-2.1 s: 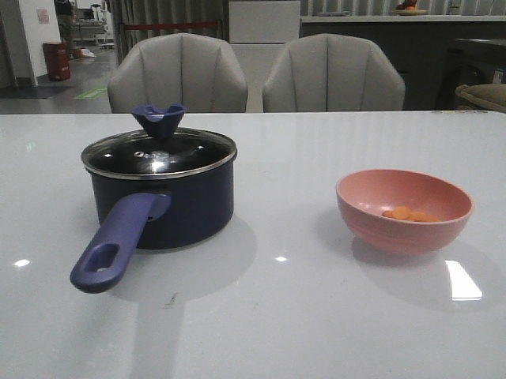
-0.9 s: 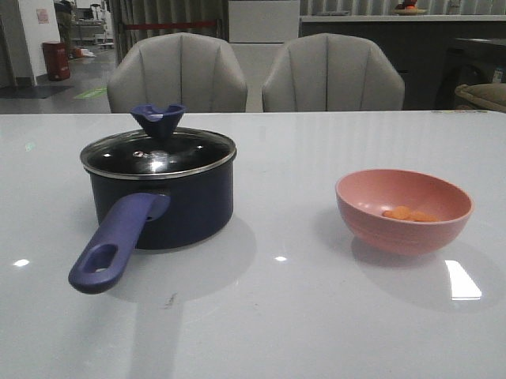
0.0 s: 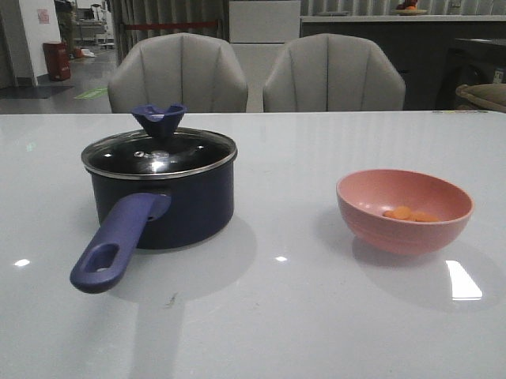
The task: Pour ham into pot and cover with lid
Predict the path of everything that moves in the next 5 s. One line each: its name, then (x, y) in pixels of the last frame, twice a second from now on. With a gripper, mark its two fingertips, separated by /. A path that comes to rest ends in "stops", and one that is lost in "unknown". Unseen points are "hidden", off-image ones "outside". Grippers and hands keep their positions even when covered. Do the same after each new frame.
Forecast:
glass lid with blue knob: (159, 148) (159, 148) (159, 148) (159, 148) (159, 147) (162, 137) (156, 123) (62, 98) (14, 121) (12, 174) (9, 227)
left gripper: outside outside outside outside (120, 104)/(195, 110) (128, 107)/(196, 111) (125, 102)/(189, 107) (41, 76)/(75, 80) outside outside outside

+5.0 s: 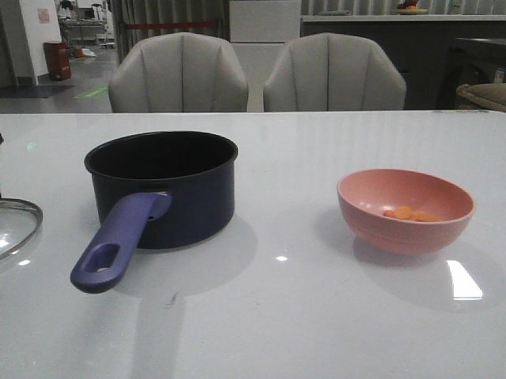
pink bowl: (405, 210) (405, 210) (405, 210) (405, 210) (405, 210) (405, 210) (405, 210) (405, 210) (401, 199) (391, 171) (209, 69)
orange ham slices: (410, 216) (410, 216) (410, 216) (410, 216) (410, 216) (410, 216) (410, 216) (410, 216) (407, 204) (398, 176) (216, 77)
right gripper: outside outside outside outside outside outside outside (432, 155)/(485, 160) (424, 190)/(464, 192) (427, 172)/(448, 174) (252, 69)/(272, 73)

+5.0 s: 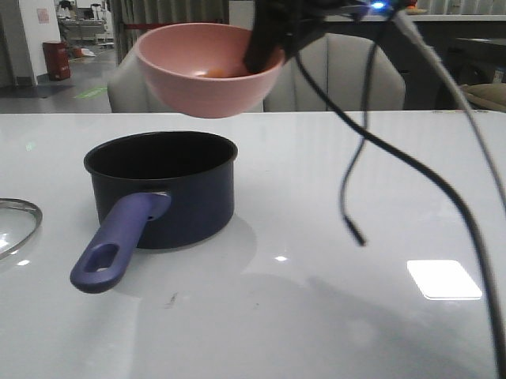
pink bowl: (210, 69) (159, 52) (149, 67) (142, 74) (136, 75) (201, 80) (318, 97) (398, 150) (404, 205) stops
orange ham slices: (217, 77) (161, 71) (158, 112) (158, 125) hidden hidden hidden hidden hidden hidden hidden
right gripper: (252, 69)/(273, 73) (202, 58)/(219, 60) (157, 67)/(174, 69) (159, 109)/(176, 114) (151, 101)/(169, 103) (220, 92)/(239, 93) (350, 100)/(370, 101) (429, 146)/(452, 148) (433, 169)/(466, 170) (438, 136)/(478, 137) outside

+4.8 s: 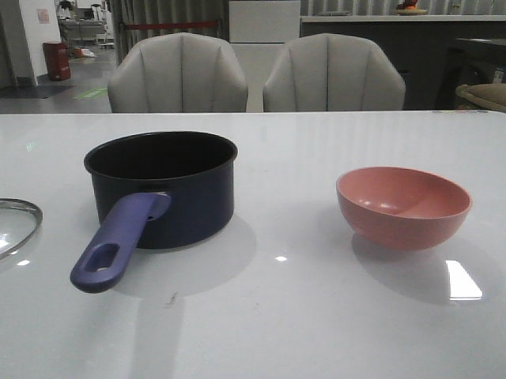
glass lid with blue knob: (9, 227) (9, 227) (9, 227) (9, 227) (9, 227) (9, 227) (9, 227) (9, 226) (9, 225) (11, 163) (89, 114)

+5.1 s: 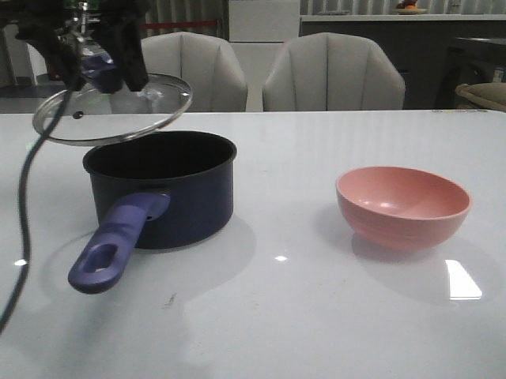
glass lid with blue knob: (112, 106) (156, 136) (159, 145) stops
left gripper: (76, 89)/(138, 89) (122, 117)/(182, 119) (129, 128)/(186, 131) (130, 124)/(188, 127) (127, 92)/(189, 94) outside outside outside outside outside outside

